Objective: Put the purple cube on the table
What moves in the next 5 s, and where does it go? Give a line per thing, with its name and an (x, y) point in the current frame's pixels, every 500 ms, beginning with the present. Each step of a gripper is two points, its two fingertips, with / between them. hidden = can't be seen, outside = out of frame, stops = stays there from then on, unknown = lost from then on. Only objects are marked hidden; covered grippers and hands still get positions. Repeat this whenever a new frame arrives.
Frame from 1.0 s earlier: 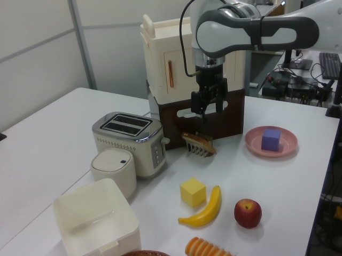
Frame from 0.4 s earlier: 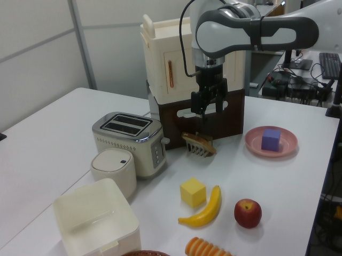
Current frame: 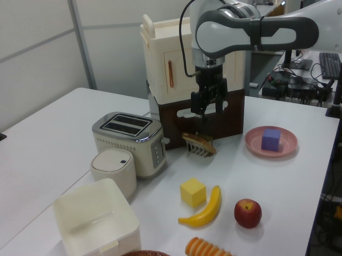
gripper: (219, 113)/(202, 124) (218, 113)/(202, 124) (217, 115)/(201, 126) (217, 116)/(201, 127) (217, 117)/(201, 129) (216, 121)/(200, 133) (216, 121)/(200, 133) (214, 125)/(199, 137) (217, 130)/(202, 143) (263, 116)/(254, 128) (280, 121)/(272, 134)

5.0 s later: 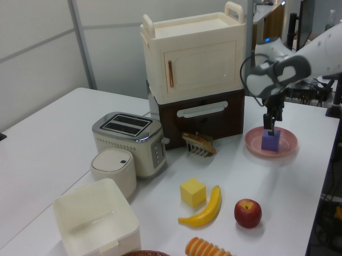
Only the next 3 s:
purple cube: (271, 140) (271, 139) (270, 133) (243, 143) (222, 165) (220, 171) (220, 171)
gripper: (280, 121)/(272, 134) (277, 130)/(271, 144) (275, 129)/(271, 137) (246, 135)/(241, 144) (225, 159)/(218, 170) (211, 151)/(197, 166) (208, 116)/(192, 130)

